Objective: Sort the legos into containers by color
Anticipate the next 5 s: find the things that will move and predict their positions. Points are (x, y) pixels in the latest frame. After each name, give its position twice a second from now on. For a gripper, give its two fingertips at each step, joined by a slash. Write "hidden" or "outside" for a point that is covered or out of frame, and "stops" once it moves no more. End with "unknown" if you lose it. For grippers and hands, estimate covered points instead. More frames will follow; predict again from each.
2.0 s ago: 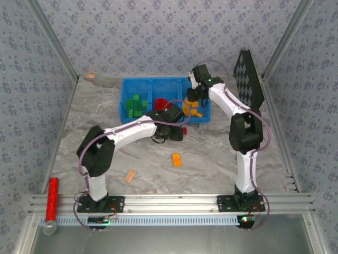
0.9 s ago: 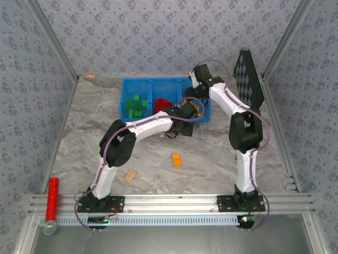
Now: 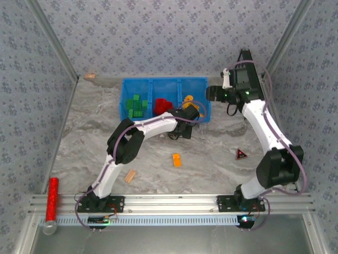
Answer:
red rectangular lego brick: hidden (192, 130) (192, 130) hidden hidden hidden (183, 136) hidden hidden hidden (173, 95)
robot's left gripper: (175, 133)/(186, 135) (172, 135)/(181, 136) (179, 126)/(191, 129) (181, 130)/(192, 134) (184, 128)/(195, 132) (188, 130)/(192, 132) (181, 137)/(186, 139) (173, 110)/(178, 111) (165, 101)/(170, 102) (164, 104)/(170, 105) (162, 98)/(171, 100)
robot's right gripper: (209, 93)/(225, 94) (213, 121)/(231, 123) (214, 128)/(232, 131) (214, 128)/(232, 131) (214, 129)/(232, 131) (213, 129)/(232, 131) (214, 129)/(232, 132) (203, 147)/(220, 148) (190, 154)/(207, 155) (176, 155)/(193, 154) (172, 158)/(188, 157)

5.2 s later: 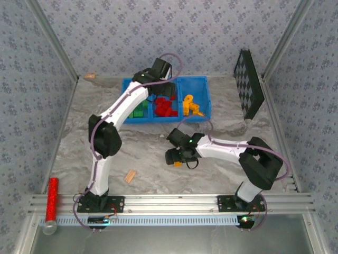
orange rectangular lego brick: (176, 160) (178, 158) (183, 139) (190, 107) (192, 99) stops
robot's left gripper: (159, 89)/(170, 91) (143, 89)/(156, 90) (119, 97)/(134, 98) (97, 107)/(119, 108) (97, 114)/(120, 116) (96, 118)/(118, 119) (91, 116)/(114, 116) (86, 112)/(110, 112) (76, 128)/(97, 123) (84, 128)/(103, 122) (97, 126)/(115, 125)
robot's right gripper: (170, 160)/(185, 158) (173, 162)/(180, 160) (176, 139)/(182, 138) (187, 101)/(193, 100) (188, 93)/(193, 93) (191, 96)/(196, 95) (191, 98)/(198, 96) (190, 87)/(203, 83) (197, 102)/(216, 96) (205, 116)/(224, 109) (213, 127)/(233, 122)

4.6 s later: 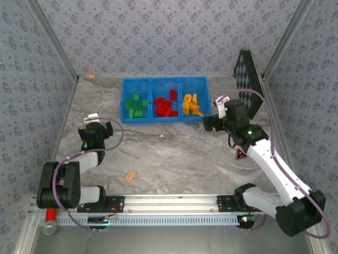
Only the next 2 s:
robot's left gripper: (86, 128)/(105, 123) (98, 125)/(116, 124) (96, 121)/(114, 120) stops
robot's right gripper: (207, 118)/(226, 112) (214, 127)/(234, 123) (221, 130)/(240, 128) (221, 125)/(239, 123) (223, 121)/(240, 120)

